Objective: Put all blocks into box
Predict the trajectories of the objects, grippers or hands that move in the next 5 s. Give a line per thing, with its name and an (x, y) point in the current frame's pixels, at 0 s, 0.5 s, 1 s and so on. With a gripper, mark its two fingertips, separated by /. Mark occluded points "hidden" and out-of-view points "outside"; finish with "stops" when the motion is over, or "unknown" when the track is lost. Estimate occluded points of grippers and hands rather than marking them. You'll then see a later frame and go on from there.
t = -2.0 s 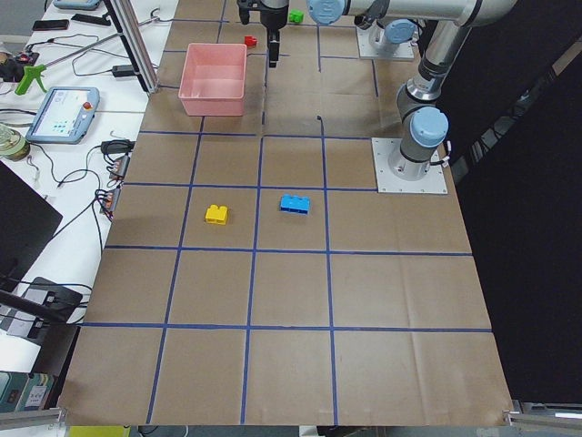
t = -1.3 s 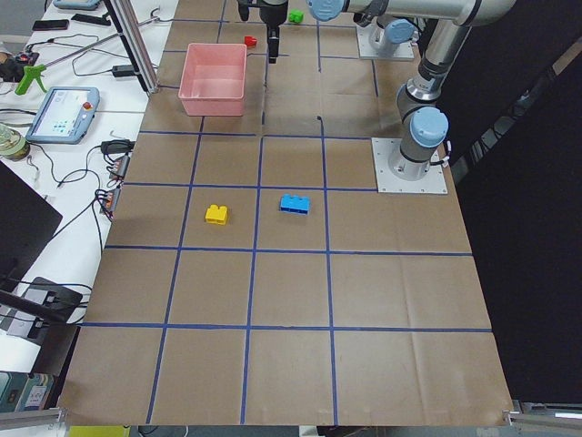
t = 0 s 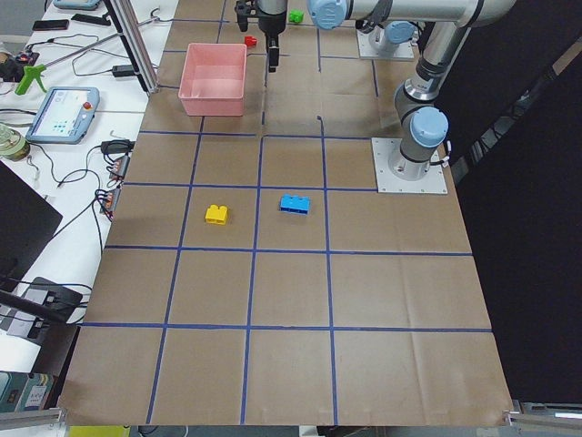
blue block: (295, 204) (295, 204) (295, 204) (295, 204) (295, 204) (295, 204) (294, 204) (293, 205) (285, 194) (260, 154) (243, 123)
robot's left gripper: (272, 73)/(269, 52) (276, 114)/(277, 91) (282, 158)/(287, 135) (279, 201)/(286, 179) (283, 213)/(289, 191) (286, 213)/(291, 191) (288, 216)/(294, 195) (290, 213)/(294, 199) (282, 207)/(286, 193) (246, 152)/(255, 140) (218, 100)/(229, 90)
robot's right gripper: outside outside outside outside outside outside outside outside (296, 8)/outside (292, 16)/(299, 7) (293, 20)/(301, 12)

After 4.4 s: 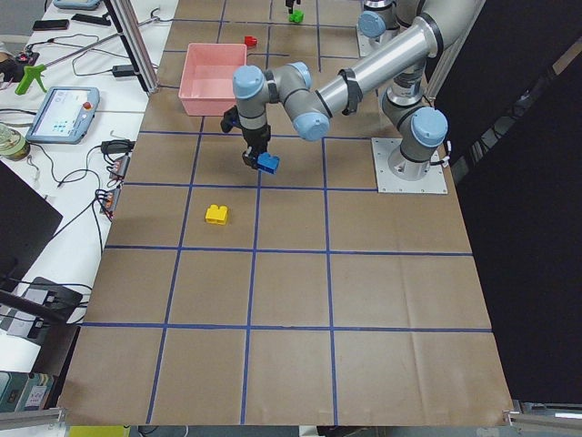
blue block: (264, 162) (247, 131) (231, 99) (220, 79) (219, 86) (218, 92) stops
green block: (296, 16) (296, 16) (296, 16) (296, 16) (296, 15) (296, 14) hidden hidden hidden (226, 47) (225, 54)
robot's left gripper: (257, 169)/(264, 156) (223, 110)/(233, 100) (212, 82)/(222, 74) (213, 82)/(223, 75) (213, 84)/(225, 75) (206, 80)/(221, 69) (201, 106)/(214, 91) (204, 151)/(220, 134) (208, 194)/(224, 175) (209, 220)/(221, 200) (214, 225)/(224, 207)
robot's right gripper: (293, 14)/(300, 5) (292, 19)/(300, 11) (292, 21)/(300, 13) (292, 22)/(299, 15) (292, 22)/(299, 15) (293, 22)/(299, 16) (286, 10)/(292, 4) outside outside (226, 41)/(230, 33) (220, 63)/(224, 54)

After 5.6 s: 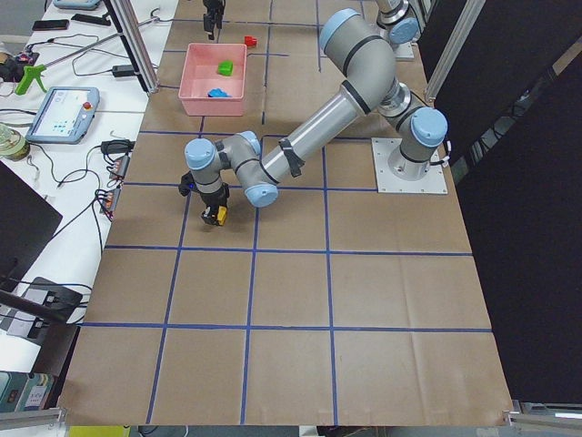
yellow block: (216, 215) (215, 185) (215, 136) (219, 107) (225, 94) (231, 85) (234, 81) stops
red block: (250, 41) (250, 41) hidden hidden hidden hidden hidden hidden hidden (228, 68) (229, 69)
robot's left gripper: (218, 223)/(225, 210) (217, 202)/(225, 189) (211, 142)/(222, 132) (217, 99)/(226, 91) (223, 89)/(230, 81) (220, 87)/(231, 75) (222, 83)/(232, 70) (237, 82)/(246, 67) (249, 79)/(256, 63) (266, 67)/(270, 51) (269, 63)/(274, 46)
robot's right gripper: (214, 42)/(221, 32) (219, 14)/(224, 4) (239, 16)/(242, 6) (252, 36)/(254, 26) (250, 45)/(251, 35) (251, 47)/(252, 37) (249, 43)/(249, 39) (236, 23)/(236, 19) (226, 35)/(228, 30) (225, 57)/(229, 49) (222, 40)/(228, 29)

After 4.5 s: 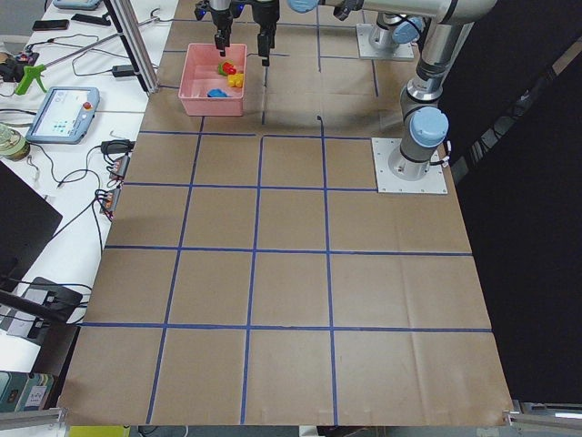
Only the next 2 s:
robot's right gripper: (225, 57)/(229, 49) (222, 38)/(229, 26) outside outside outside

